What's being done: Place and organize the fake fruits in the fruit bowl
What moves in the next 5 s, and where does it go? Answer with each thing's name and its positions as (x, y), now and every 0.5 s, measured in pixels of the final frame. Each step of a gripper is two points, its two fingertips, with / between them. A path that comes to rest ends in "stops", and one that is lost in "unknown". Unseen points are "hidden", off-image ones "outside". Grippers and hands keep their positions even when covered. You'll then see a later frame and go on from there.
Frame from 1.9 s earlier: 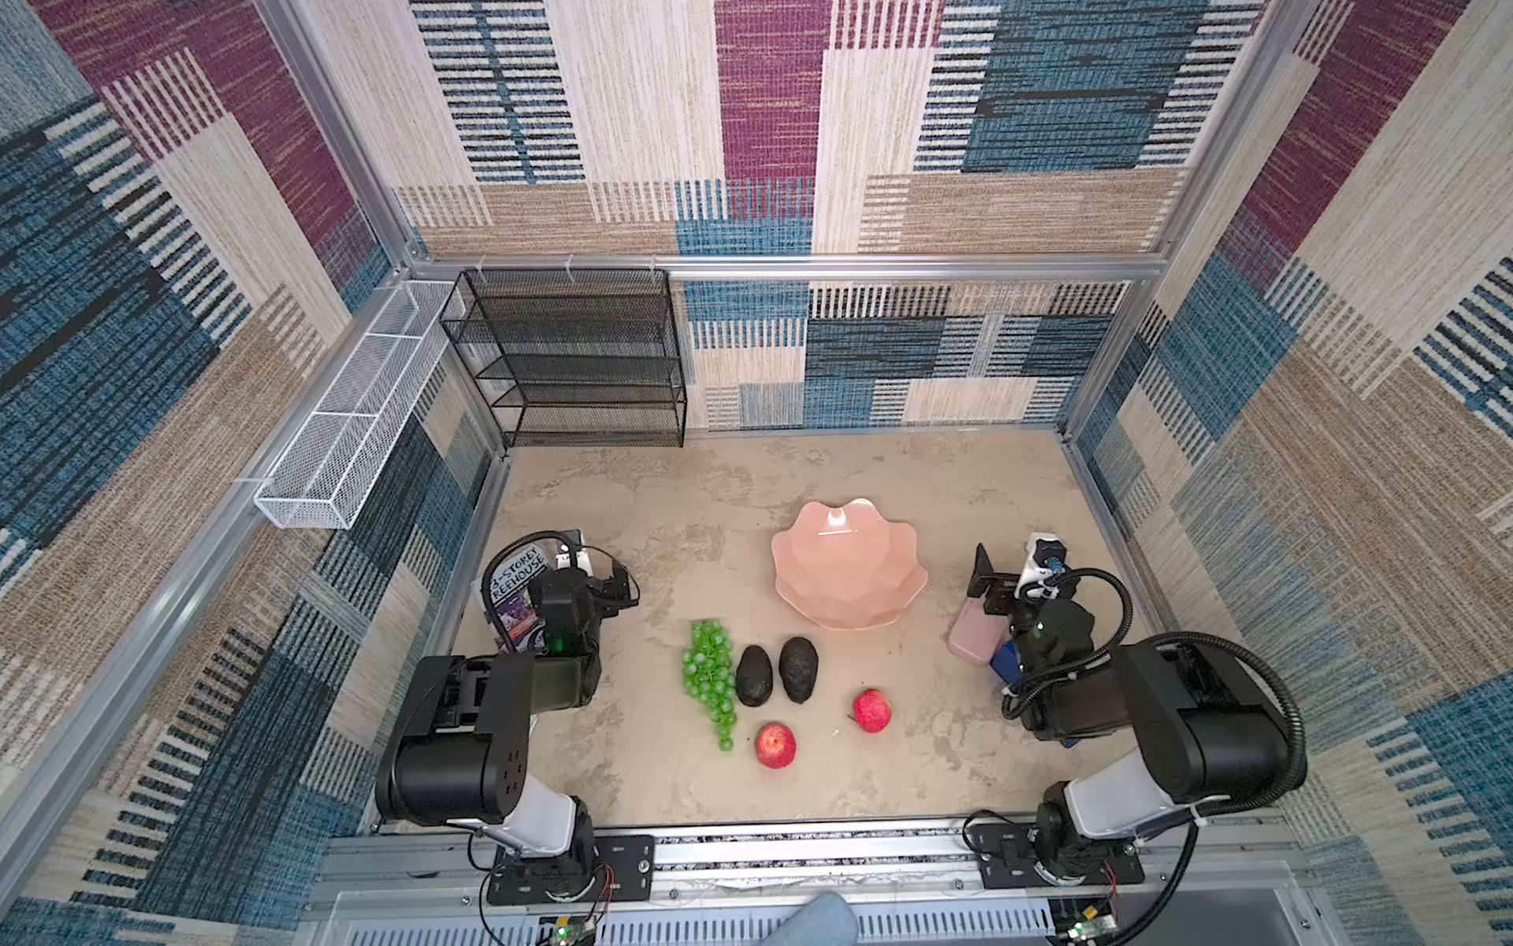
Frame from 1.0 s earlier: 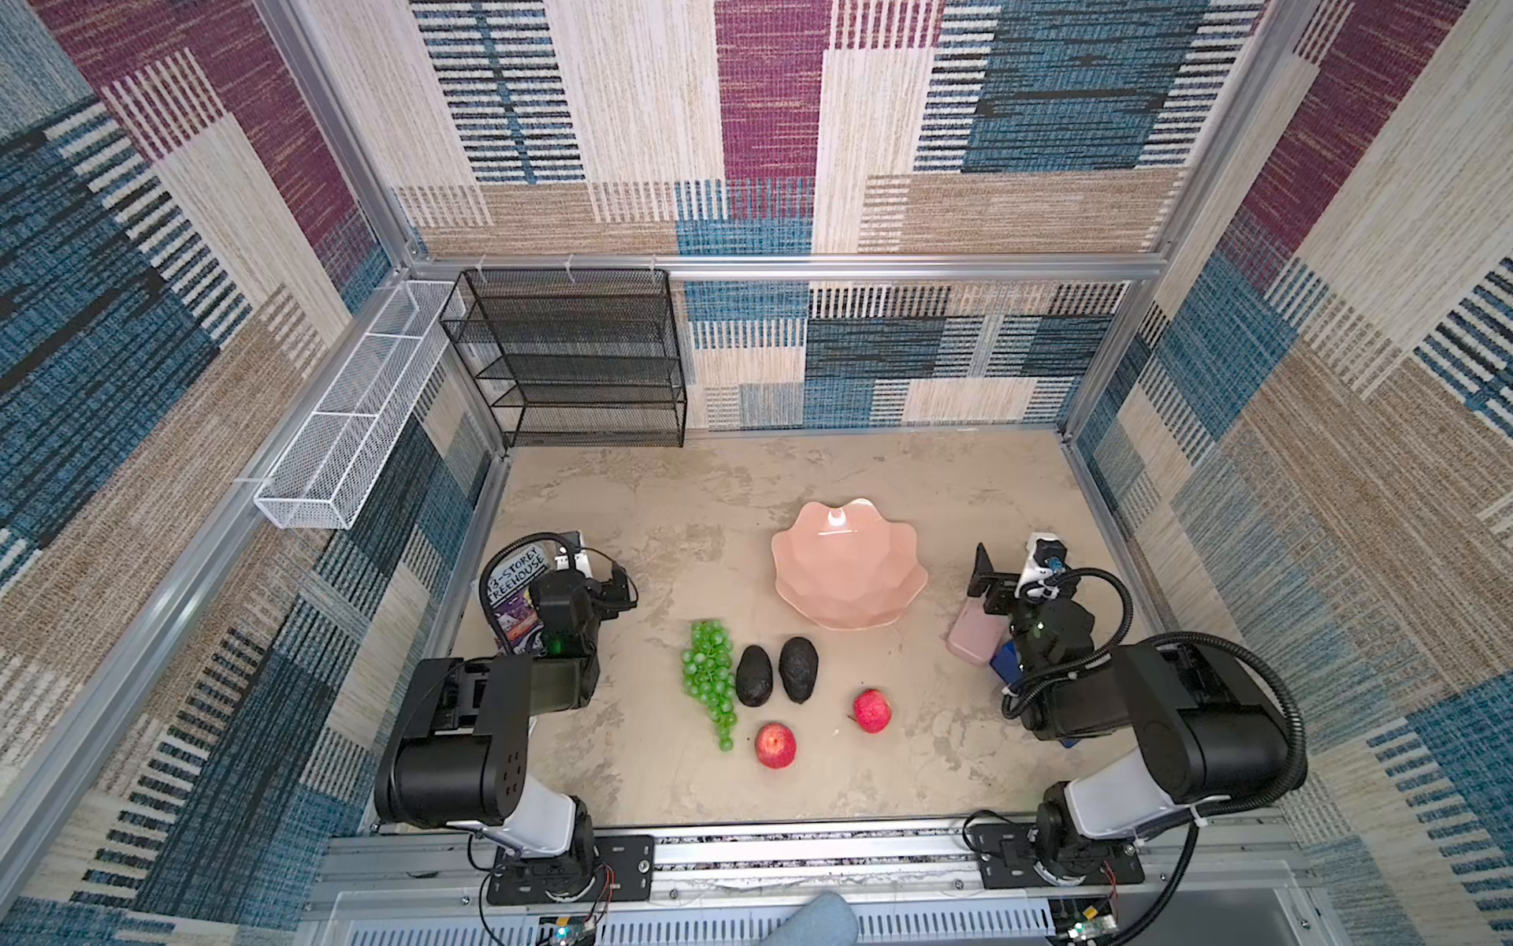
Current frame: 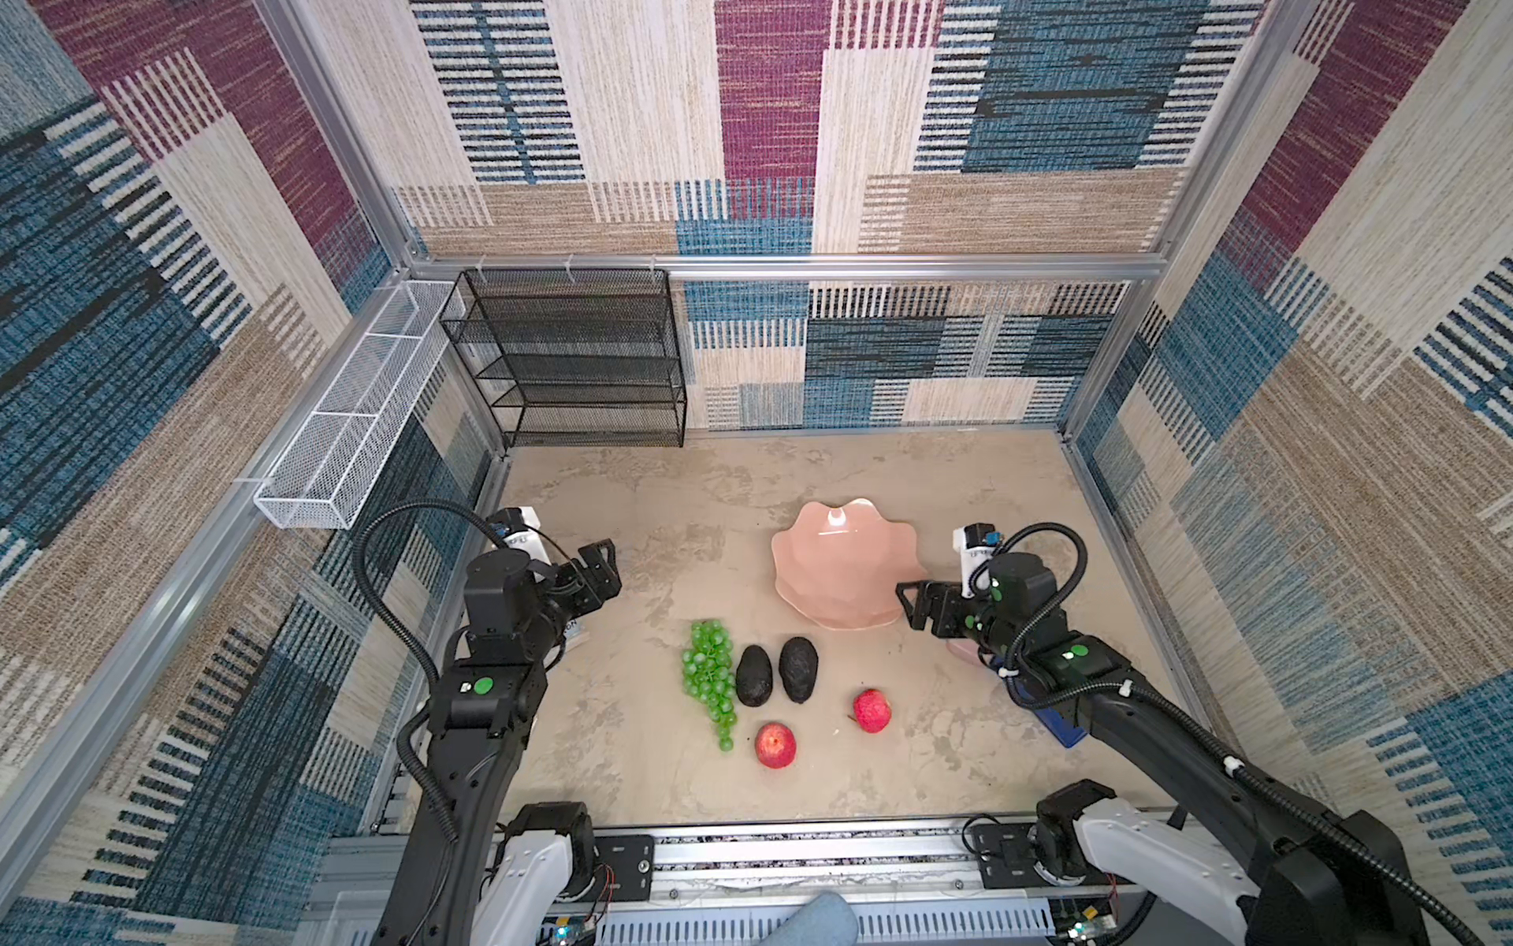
red pomegranate: (872, 709) (872, 709) (872, 709) hidden hidden hidden hidden (827, 563) stops
robot's left gripper: (558, 567)/(610, 544) (542, 577)/(599, 551) (541, 583)/(599, 557) (541, 585)/(599, 558) (553, 587)/(609, 561) (576, 608)/(626, 583) (609, 622)/(651, 601) (698, 656)/(738, 653) (743, 661)/(776, 665) stops
robot's right gripper: (897, 589)/(943, 591) (854, 674)/(903, 670) (853, 708)/(893, 705) (852, 649)/(882, 647) (829, 560)/(858, 557) (814, 555)/(840, 552) (814, 534)/(854, 531) (855, 533)/(909, 533) (868, 535)/(923, 536) stops

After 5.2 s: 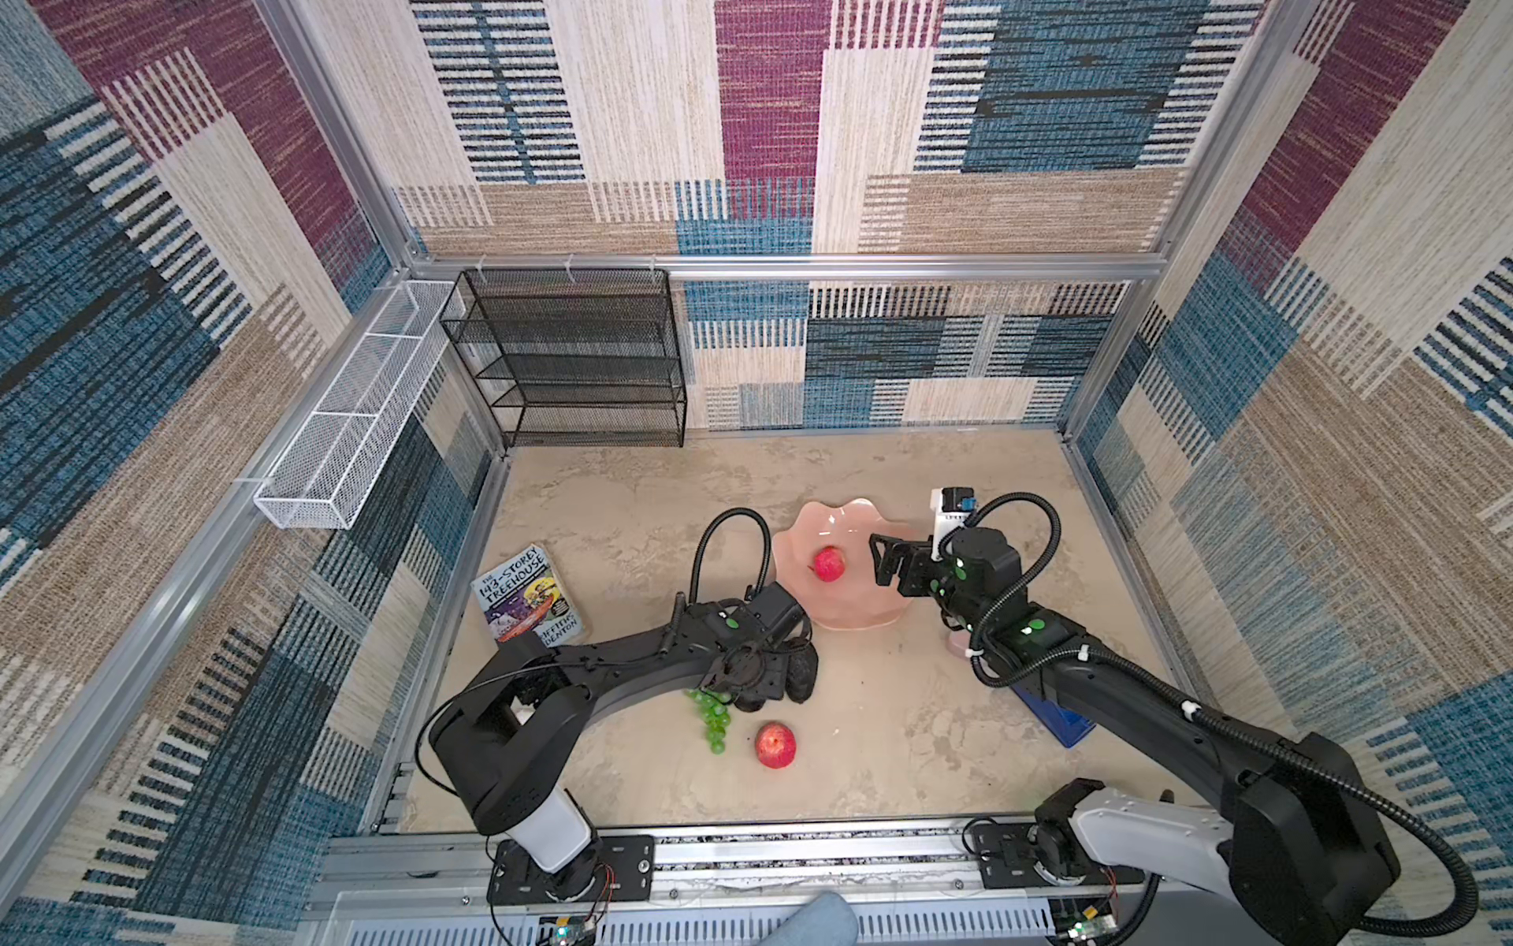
dark avocado: (749, 681) hidden hidden hidden (851, 575) (853, 575) (853, 575) (853, 575) (853, 575) hidden hidden
dark avocado: (799, 669) (799, 669) (799, 669) (799, 669) (799, 669) (799, 669) (799, 669) (799, 667) (799, 652) (836, 571) (818, 579)
robot's left gripper: (737, 677)/(775, 682) (744, 654)/(776, 658) (806, 573)/(838, 583) (855, 558)/(883, 568) (840, 565)/(877, 578) (799, 516)/(846, 528) (640, 605)/(697, 599) (599, 628)/(658, 615) (595, 631)/(655, 618) (597, 632)/(656, 619) (608, 637)/(666, 625)
robot's right gripper: (872, 539)/(927, 540) (879, 533)/(936, 534) (901, 540)/(958, 543) (940, 556)/(997, 564) (942, 554)/(1000, 562) (887, 561)/(942, 555) (790, 643)/(842, 626) (776, 657)/(820, 645) (779, 636)/(808, 628) (818, 553)/(848, 541) (800, 570)/(826, 555)

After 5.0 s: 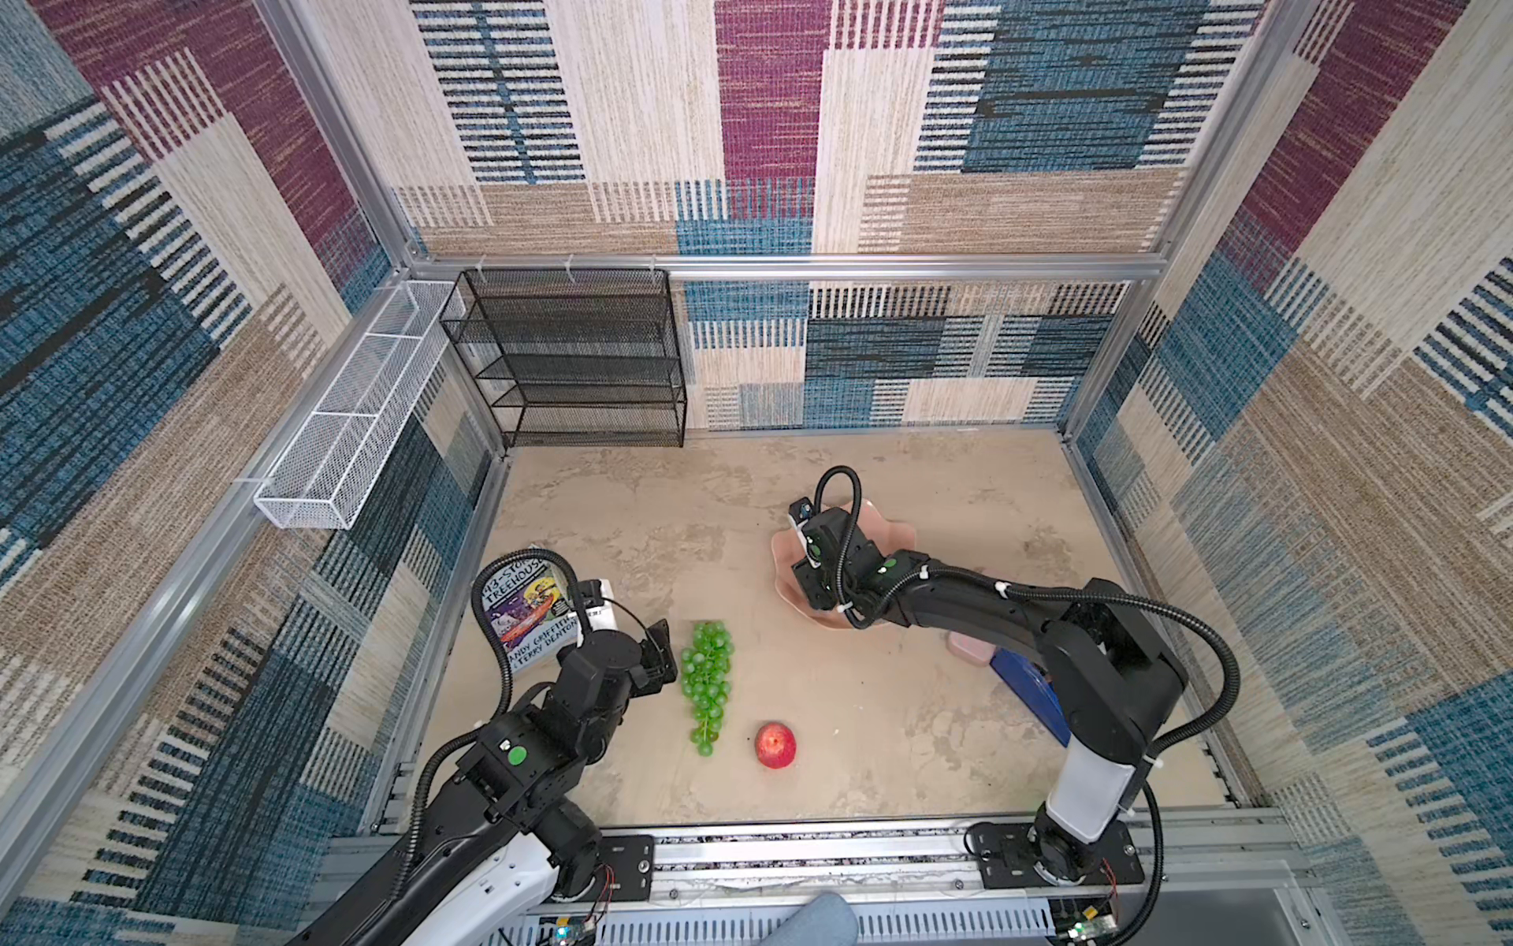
red apple: (775, 745) (775, 745) (775, 745) (775, 745) hidden (800, 692) (846, 601) hidden hidden (849, 603) (849, 603)
robot's left gripper: (607, 636)/(665, 624) (621, 646)/(677, 636) (701, 685)/(748, 689) (747, 726)/(795, 741) (760, 744)/(797, 757) (775, 681)/(805, 691) (825, 595)/(853, 605) (836, 598)/(862, 609) (824, 577)/(864, 592) (673, 621)/(733, 631) (650, 661)/(712, 664)
robot's right gripper: (800, 571)/(826, 556) (791, 555)/(831, 537) (835, 543)/(892, 531) (845, 547)/(901, 539) (852, 550)/(909, 542) (864, 555)/(921, 550) (898, 588)/(953, 592) (905, 590)/(960, 596) (903, 581)/(959, 587) (877, 579)/(932, 580) (864, 572)/(917, 572)

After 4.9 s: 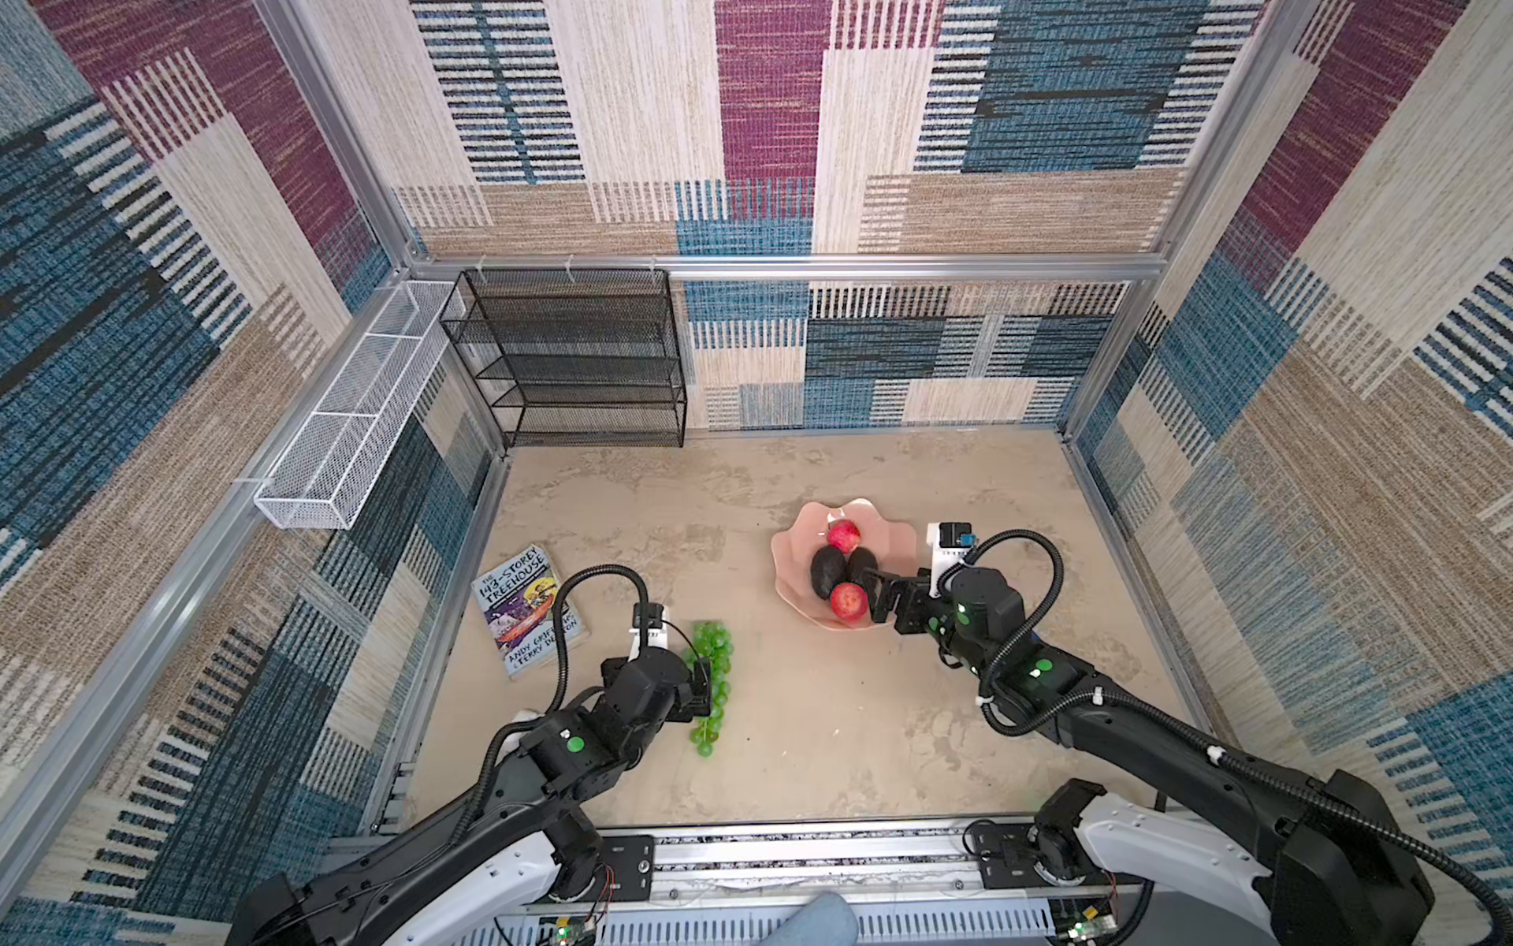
bunch of green grapes: (707, 681) (707, 681) (707, 679) (723, 657) (790, 561) (826, 551) (840, 559) (851, 565) stops
robot's left gripper: (643, 659)/(706, 661) (674, 665)/(733, 668) (697, 666)/(728, 667) (711, 649)/(730, 650) (775, 554)/(795, 560) (821, 539)/(838, 545) (821, 537)/(858, 548) (831, 539)/(876, 556) stops
robot's right gripper: (864, 573)/(917, 572) (866, 571)/(919, 571) (869, 572)/(922, 572) (868, 573)/(922, 574) (878, 573)/(931, 575) (900, 580)/(952, 584) (904, 581)/(958, 586) (907, 579)/(961, 585) (895, 569)/(949, 573) (874, 576)/(924, 576) (877, 567)/(928, 569)

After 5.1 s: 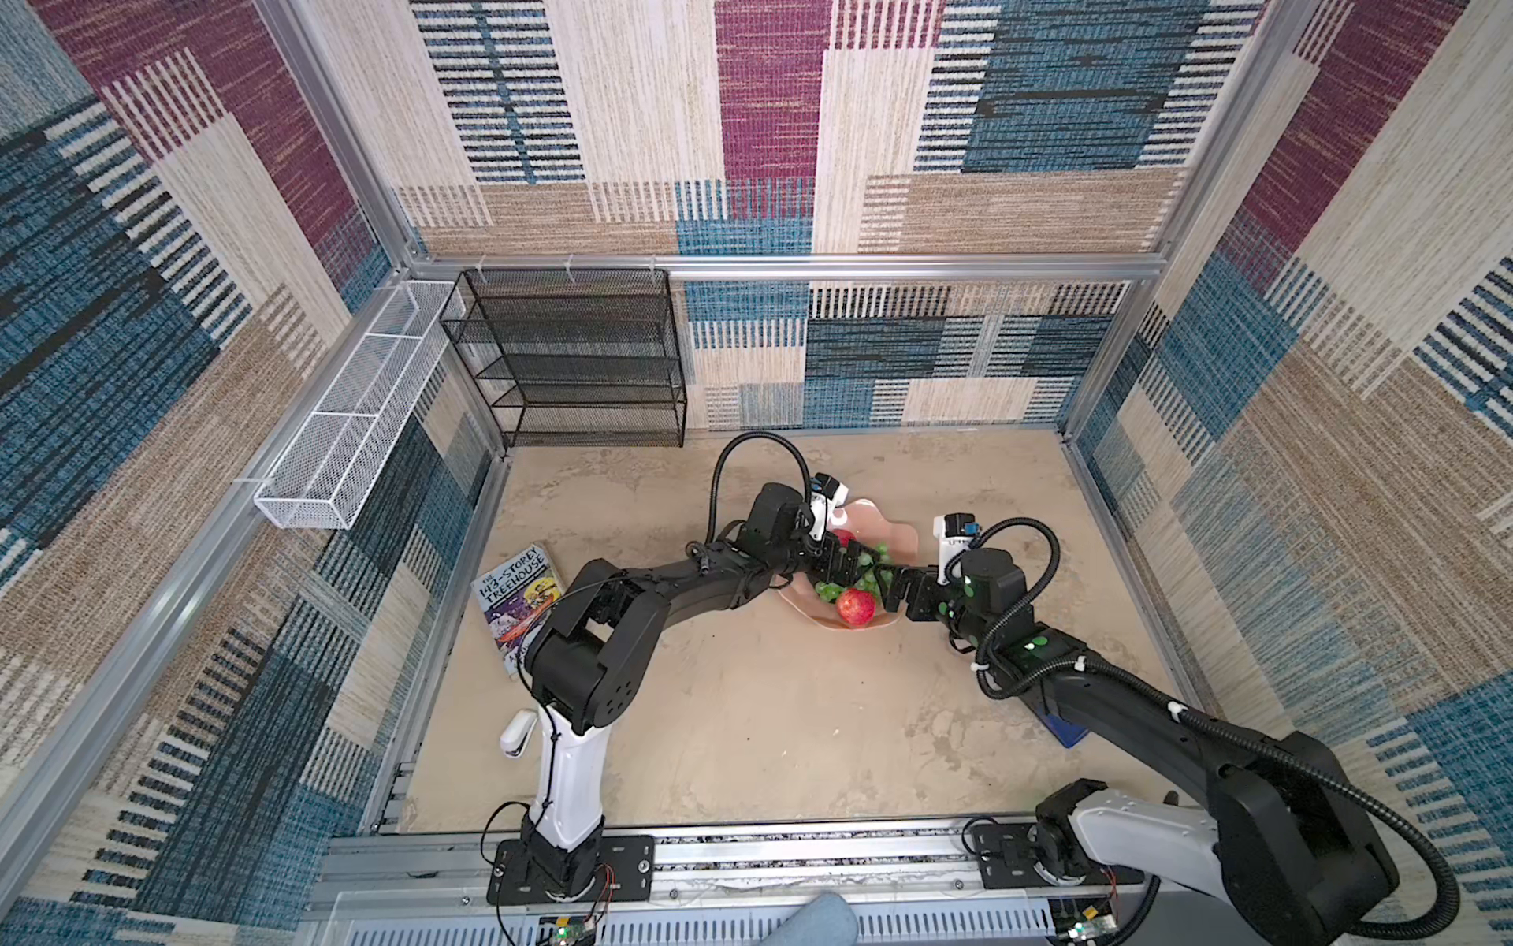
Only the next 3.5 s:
robot's left gripper: (839, 539)/(879, 557) (841, 539)/(881, 557) (836, 537)/(876, 554) (835, 536)/(875, 551) (819, 509)/(863, 526) (592, 561)/(661, 561) (540, 604)/(603, 591) (553, 577)/(612, 567)
robot's right gripper: (875, 568)/(926, 570) (863, 563)/(912, 564) (868, 550)/(916, 551) (861, 552)/(909, 555) (870, 532)/(919, 531) (964, 539)/(1027, 550) (990, 552)/(1054, 563) (982, 550)/(1044, 555)

